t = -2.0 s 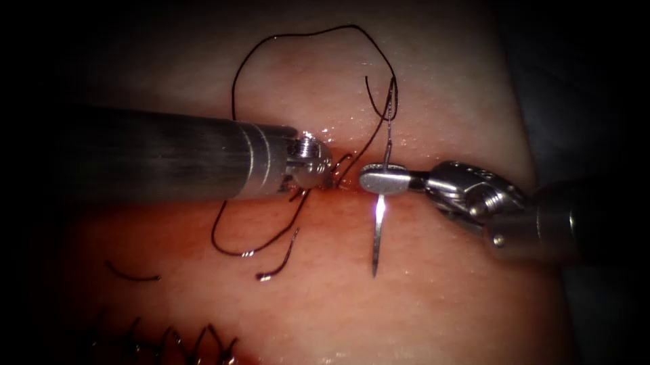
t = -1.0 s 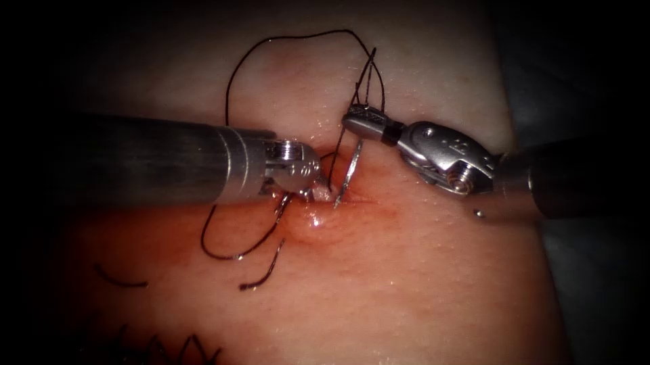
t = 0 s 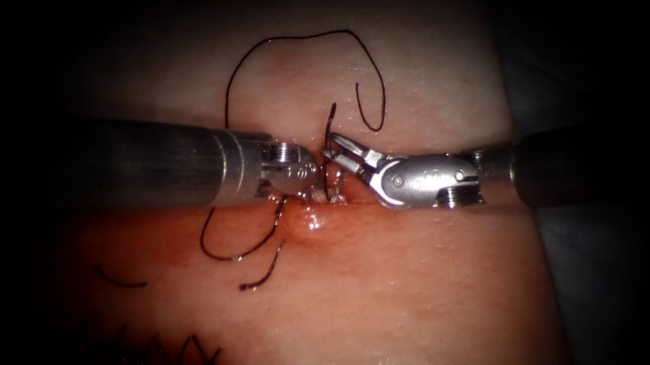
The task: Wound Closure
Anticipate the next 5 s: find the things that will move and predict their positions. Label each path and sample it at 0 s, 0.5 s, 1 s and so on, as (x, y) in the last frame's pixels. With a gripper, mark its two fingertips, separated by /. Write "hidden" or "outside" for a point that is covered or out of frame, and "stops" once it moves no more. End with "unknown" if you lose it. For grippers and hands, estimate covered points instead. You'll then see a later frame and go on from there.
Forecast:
curved suture needle: (335, 176) (345, 171) (353, 165) (356, 160) (357, 154) (355, 150) (350, 146) (348, 147) (346, 156) (338, 173) (330, 190)
long black suture thread: (286, 137) (292, 135) (297, 134) (299, 133) (300, 131) (300, 129) (298, 127) (298, 127) (297, 128) (293, 132) (289, 135)
left gripper: (324, 194)/(315, 201) (308, 168)/(304, 187) (315, 205)/(314, 220) (328, 238)/(328, 246) (335, 238)/(335, 247) (337, 238)/(336, 247) (336, 238)/(335, 247) (335, 239)/(334, 247) (334, 240)/(333, 248) (331, 241)/(329, 250) (327, 243)/(325, 253)
right gripper: (331, 136)/(324, 152) (338, 141)/(331, 156) (341, 140)/(336, 154) (343, 133)/(338, 146) (343, 126)/(340, 137) (340, 121)/(337, 132) (334, 117)/(331, 128) (332, 120)/(329, 129) (329, 128)/(326, 136) (321, 146)/(318, 154) (312, 165)/(309, 172)

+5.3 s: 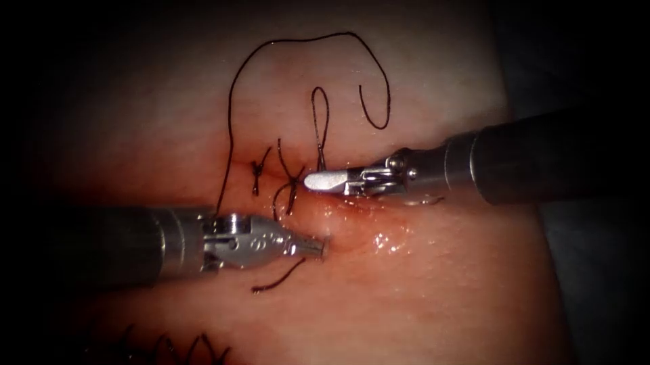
curved suture needle: (325, 201) (334, 197) (341, 188) (347, 181) (347, 193) (342, 207) (332, 226) (286, 264) (307, 185) (269, 143) (231, 101)
long black suture thread: (286, 137) (294, 134) (300, 134) (304, 134) (303, 135) (300, 138) (298, 143) (299, 150) (298, 144) (294, 137) (291, 129)
left gripper: (325, 244)/(323, 254) (305, 197)/(303, 231) (326, 202)/(320, 239) (345, 212)/(340, 235) (352, 213)/(347, 231) (346, 219)/(341, 233) (342, 228)/(338, 236) (295, 270)/(283, 287) (288, 228)/(282, 250) (251, 192)/(247, 215) (213, 156)/(211, 180)
right gripper: (307, 175)/(304, 182) (323, 165)/(320, 173) (373, 154)/(373, 163) (397, 153)/(399, 163) (386, 164)/(388, 176) (381, 168)/(384, 180) (379, 169)/(381, 179) (380, 167)/(381, 187) (379, 172)/(379, 202) (371, 180)/(365, 215) (363, 188)/(351, 227)

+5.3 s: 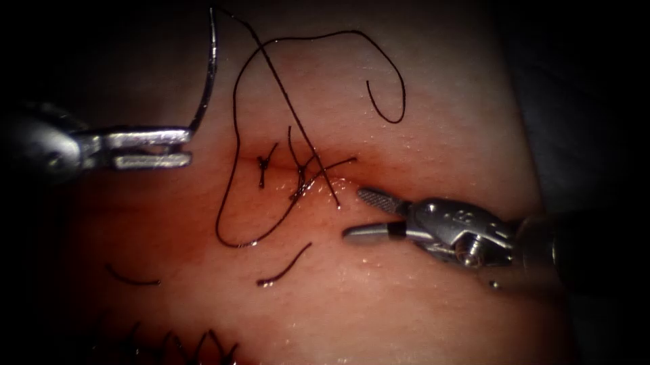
curved suture needle: (208, 76) (205, 114) (209, 139) (221, 177) (167, 175) (95, 140) (85, 128) (106, 129) (99, 124) (70, 112) (56, 94)
long black suture thread: (289, 125) (290, 128) (291, 131) (300, 142) (285, 152) (269, 131) (268, 115) (273, 128) (272, 139) (265, 140) (258, 144)
left gripper: (191, 134)/(190, 159) (183, 177)/(181, 201) (190, 200)/(188, 222) (208, 236)/(209, 256) (155, 235)/(156, 253) (84, 192)/(87, 212) (75, 177)/(78, 196) (99, 177)/(101, 196) (94, 170)/(95, 188) (67, 152)/(68, 170) (59, 128)/(61, 143)
right gripper: (359, 193)/(342, 235) (338, 186)/(326, 217) (334, 202)/(329, 215) (337, 267)/(334, 276) (311, 298)/(308, 305) (334, 239)/(334, 300) (336, 209)/(335, 238) (327, 254)/(325, 263) (324, 269)/(324, 302) (323, 239)/(324, 303) (330, 205)/(330, 251)

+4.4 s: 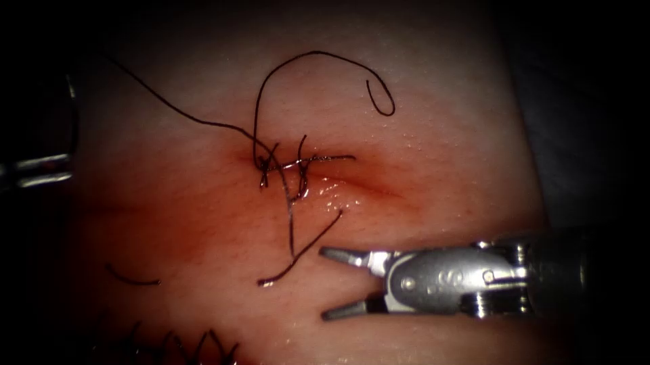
curved suture needle: (74, 116) (53, 95) (70, 89) (77, 93) (84, 97) (90, 101) (76, 99) (61, 96) (67, 87) (73, 88) (77, 89)
long black suture thread: (267, 139) (258, 142) (257, 151) (259, 163) (261, 174) (263, 186) (259, 189) (255, 193) (254, 194) (243, 181) (241, 179)
left gripper: (70, 158)/(71, 176) (55, 130)/(58, 145) (73, 119)/(75, 133) (81, 124)/(83, 138) (89, 129)/(91, 142) (96, 134)/(99, 147) (81, 128)/(83, 141) (66, 122)/(68, 135) (73, 113)/(76, 127) (81, 115)/(85, 129) (84, 115)/(88, 129)
right gripper: (321, 250)/(323, 316) (329, 196)/(329, 250) (334, 243)/(333, 252) (343, 255)/(345, 282) (351, 266)/(356, 312) (360, 278)/(368, 342) (381, 237)/(388, 297) (402, 197)/(408, 251) (362, 193)/(370, 245) (334, 215)/(336, 232) (338, 242)/(339, 250)

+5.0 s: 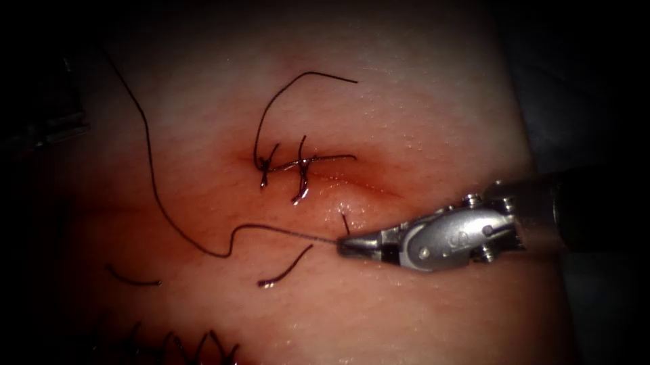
curved suture needle: (77, 89) (84, 90) (86, 91) (85, 91) (84, 91) (84, 91) (86, 92) stops
long black suture thread: (241, 179) (240, 233) (236, 242) (256, 246) (277, 251) (283, 251) (284, 251) (286, 252) (292, 255) (292, 267) (301, 267)
left gripper: (84, 115)/(88, 129) (93, 118)/(97, 131) (95, 118)/(100, 132) (95, 118)/(98, 131) (94, 118)/(97, 131) (93, 119)/(96, 132) (95, 119)/(98, 133) (95, 120)/(100, 134) (96, 120)/(100, 134) stops
right gripper: (338, 242)/(339, 250) outside outside outside outside (428, 246)/(438, 301) (353, 208)/(364, 258) (319, 219)/(330, 259) (325, 265)/(326, 274) (329, 311)/(333, 329) (388, 265)/(397, 317)

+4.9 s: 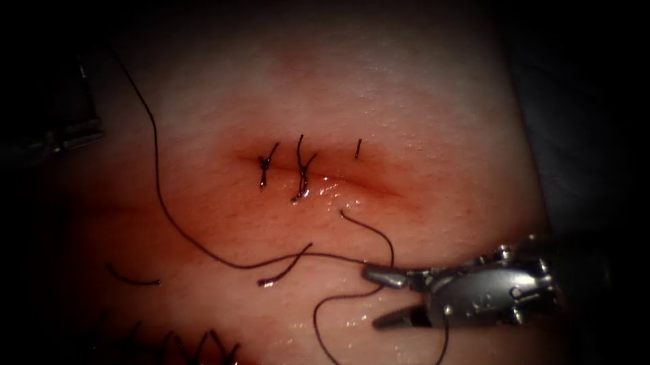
right gripper: (363, 272)/(373, 323) (492, 236)/(494, 291) (467, 183)/(450, 233) (401, 139)/(377, 174) (374, 126)/(351, 157) (365, 127)/(344, 158) (357, 128)/(336, 160) (352, 121)/(337, 146) (350, 107)/(343, 121) (349, 95)/(347, 102) (349, 88)/(347, 95)

